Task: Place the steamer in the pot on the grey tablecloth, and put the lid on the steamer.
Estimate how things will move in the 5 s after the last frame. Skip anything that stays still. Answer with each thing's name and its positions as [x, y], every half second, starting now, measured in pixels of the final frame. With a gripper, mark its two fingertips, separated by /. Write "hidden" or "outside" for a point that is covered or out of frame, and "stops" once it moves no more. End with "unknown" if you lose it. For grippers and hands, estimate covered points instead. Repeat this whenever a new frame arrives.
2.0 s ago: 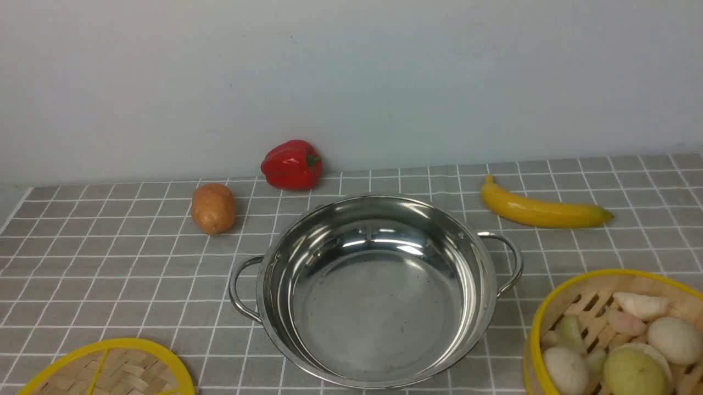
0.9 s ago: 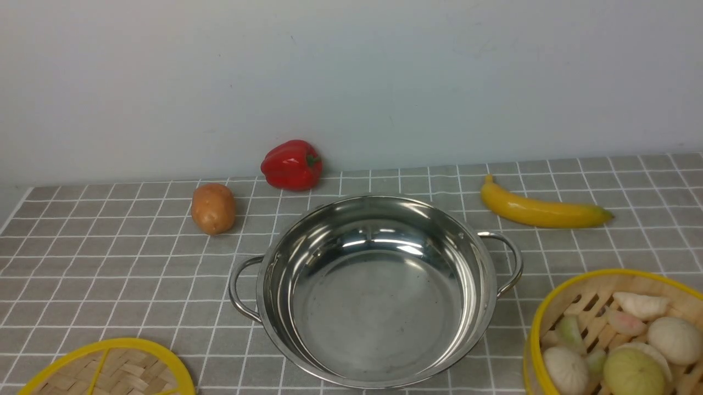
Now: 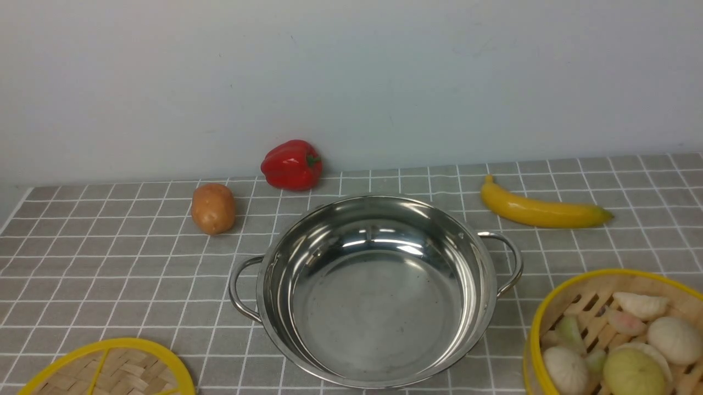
yellow-rimmed bamboo steamer with dumplings: [624, 347] [624, 347] [624, 347] [624, 347] [624, 347] [624, 347] [624, 347] [631, 341] [639, 310] [637, 247] [483, 201]
robot's right gripper: outside outside outside outside/[683, 388] outside outside outside outside [649, 381]/[655, 372] [638, 305]/[645, 295] [489, 250]/[492, 240]

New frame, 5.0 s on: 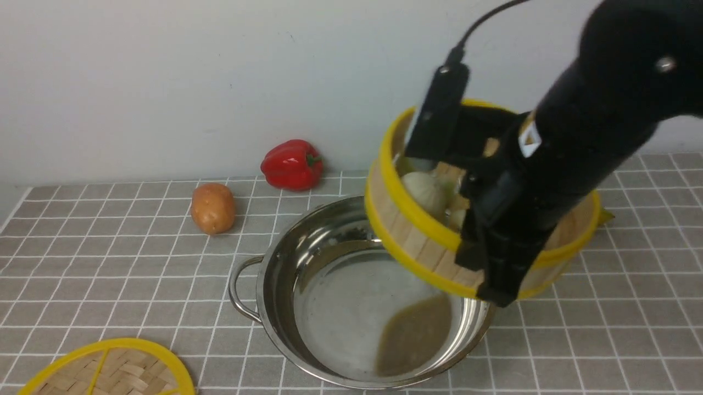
yellow-rimmed bamboo steamer with dumplings: [483, 201] [392, 255] [388, 271] [384, 284] [382, 290] stops
robot's right gripper: [489, 250]/[492, 240] [395, 311]/[396, 300] [392, 327]/[392, 316] [383, 337]/[383, 327] [384, 347]/[384, 337] [386, 368]/[385, 325] [396, 341]/[396, 292] [324, 220]/[338, 184] [415, 14]/[415, 14] [481, 112]/[482, 111] outside

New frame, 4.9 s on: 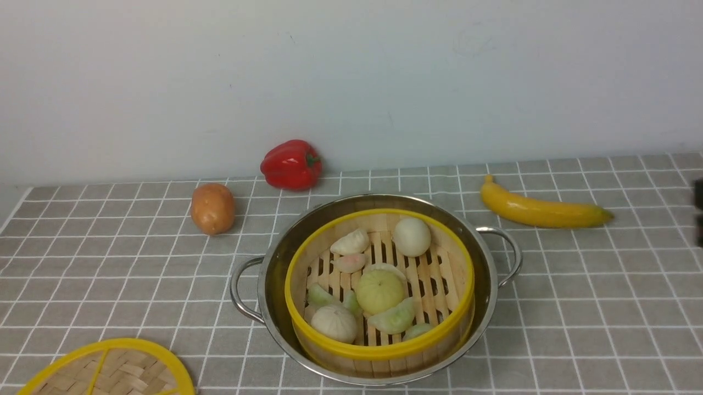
robot's left gripper: outside outside outside outside outside outside outside outside [23, 382]/[51, 378] outside/[1, 326] outside
robot's right gripper: [702, 189]/outside outside outside outside outside outside stops

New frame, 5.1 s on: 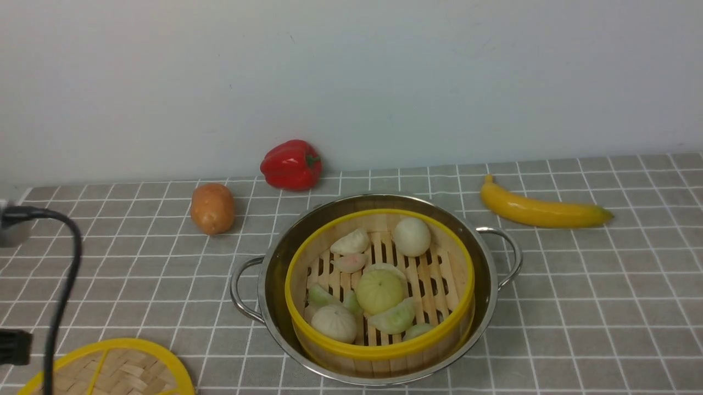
yellow-rimmed woven bamboo lid: [103, 393] [103, 393] [103, 393] [103, 393] [102, 393] [111, 371] [148, 268] [297, 210] [356, 251] [374, 253] [371, 264]
robot's left gripper: outside outside outside outside outside outside [108, 249]/[119, 250] [254, 179]/[263, 183] [337, 215]/[342, 223] [357, 216]/[361, 225] [354, 232]/[359, 240]

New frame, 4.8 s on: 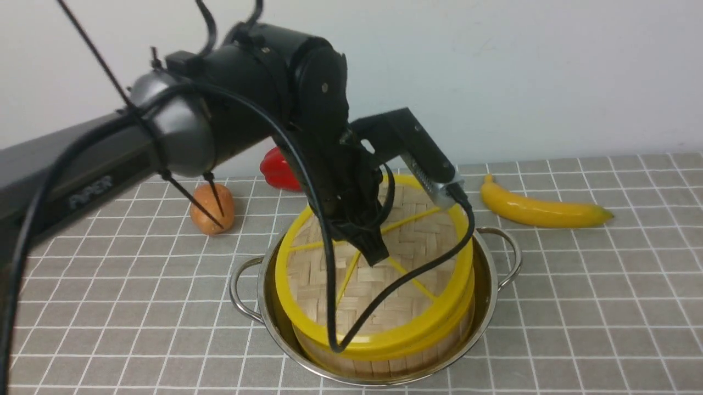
yellow-rimmed woven bamboo lid: [375, 263] [365, 266] [380, 278] stops
robot's left gripper: [359, 230]/[364, 238] [360, 227]/[365, 235] [375, 240]/[379, 247] [372, 238]/[377, 246] [354, 229]/[360, 236] [371, 233]/[376, 240] [372, 232]/[377, 238] [372, 237]/[377, 244] [366, 236]/[380, 252] [325, 67]/[370, 115] [335, 16]/[365, 46]

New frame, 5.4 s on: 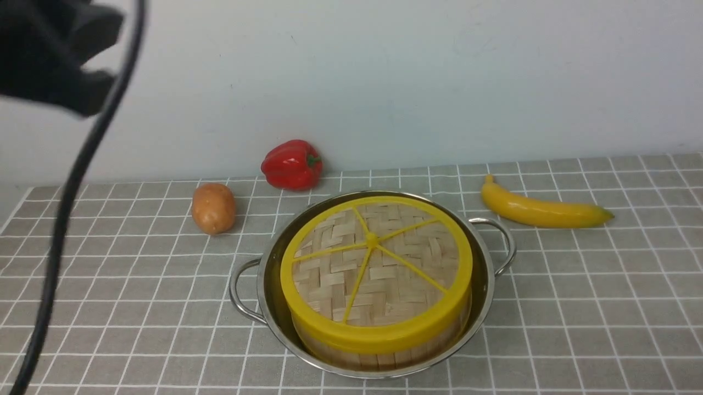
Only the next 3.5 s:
robot's left gripper: [89, 12]/[114, 26] [7, 353]/[32, 355] outside stops

